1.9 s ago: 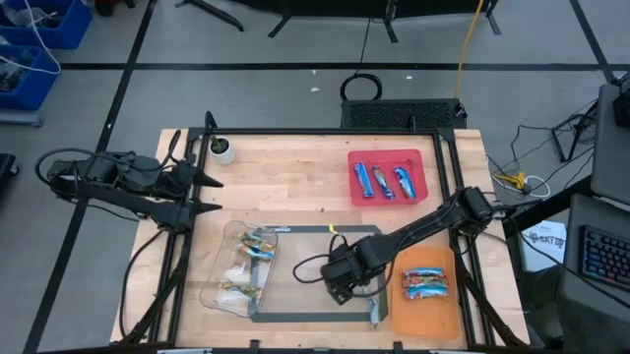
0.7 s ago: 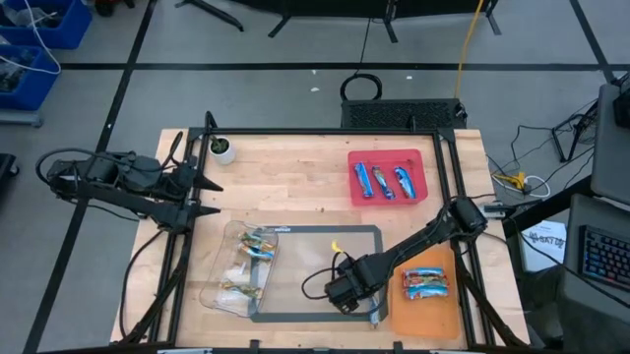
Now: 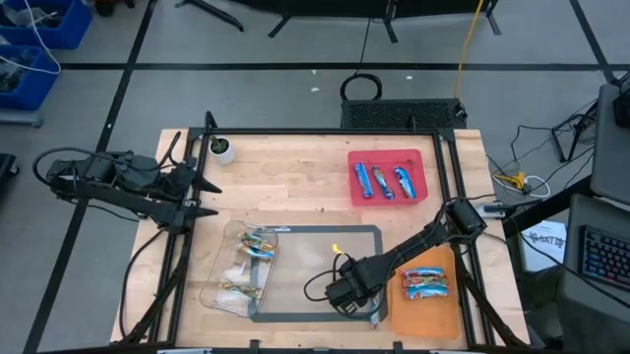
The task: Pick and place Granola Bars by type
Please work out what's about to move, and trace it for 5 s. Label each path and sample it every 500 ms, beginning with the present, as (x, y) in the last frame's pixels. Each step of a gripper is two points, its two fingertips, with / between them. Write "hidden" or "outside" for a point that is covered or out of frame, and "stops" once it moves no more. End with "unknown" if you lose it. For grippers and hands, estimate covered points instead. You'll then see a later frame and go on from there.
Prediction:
light blue granola bar: (374, 311) (373, 311) (371, 307) (359, 268) (333, 236) (306, 203) (294, 188) (291, 186) (290, 185) (290, 184) (279, 199)
robot's left gripper: (224, 192)/(220, 212) (224, 184)/(224, 203) (224, 183)/(224, 203) (225, 183)/(225, 202) (228, 179)/(227, 198) (243, 175)/(244, 192) (267, 175)/(267, 193) (284, 182)/(283, 200) (301, 186)/(300, 203) (302, 195)/(302, 197) (298, 194)/(298, 196)
robot's right gripper: (366, 296)/(373, 290) (369, 295)/(369, 295) (364, 286)/(364, 286) (354, 252)/(354, 252) (342, 223)/(342, 223) (301, 186)/(301, 186) (292, 175)/(292, 175) (291, 172)/(291, 172) (291, 171)/(291, 171) (291, 171)/(291, 171) (301, 183)/(300, 167)

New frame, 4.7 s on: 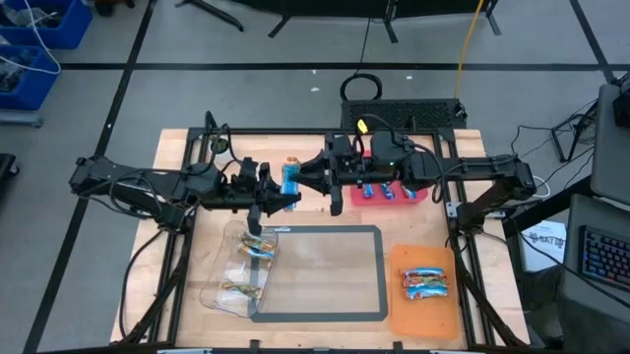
light blue granola bar: (290, 184) (272, 209) (254, 234) (252, 248) (251, 256) (250, 259) (248, 262) (244, 266) stops
robot's left gripper: (302, 194)/(302, 196) (288, 204)/(287, 206) (260, 241)/(259, 242) (242, 257)/(241, 258) (240, 268)/(239, 269) (239, 273)/(238, 274) (236, 272)/(235, 273) (234, 268)/(231, 282) (252, 251)/(251, 270) (257, 236)/(251, 257) (240, 194)/(231, 218)
robot's right gripper: (291, 175)/(291, 170) (322, 177)/(322, 154) (358, 186)/(357, 161) (355, 187)/(356, 163) (355, 187)/(356, 163) (355, 185)/(356, 161) (355, 185)/(356, 161) (355, 187)/(356, 163) (355, 187)/(356, 163) (355, 187)/(356, 164) (358, 200)/(356, 175)

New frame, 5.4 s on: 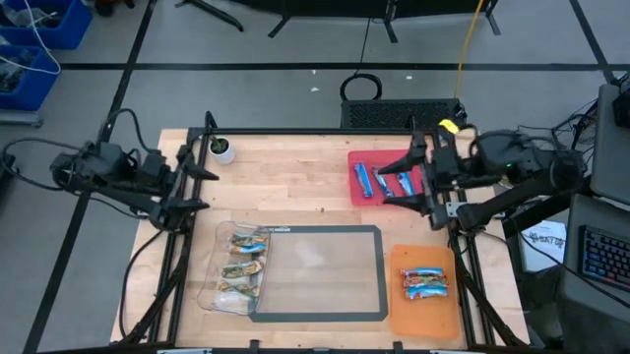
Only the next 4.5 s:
robot's left gripper: (223, 180)/(214, 206) (210, 170)/(204, 195) (216, 179)/(211, 200) (224, 190)/(221, 209) (226, 195)/(221, 215) (226, 194)/(222, 215) (242, 209)/(236, 229) stops
robot's right gripper: (380, 200)/(375, 174) (408, 189)/(406, 167) (400, 205)/(398, 186) (396, 210)/(394, 194) (393, 218)/(391, 202) (392, 219)/(390, 204) (395, 230)/(389, 214) (390, 232)/(387, 216) (388, 231)/(387, 215) (388, 227)/(389, 212)

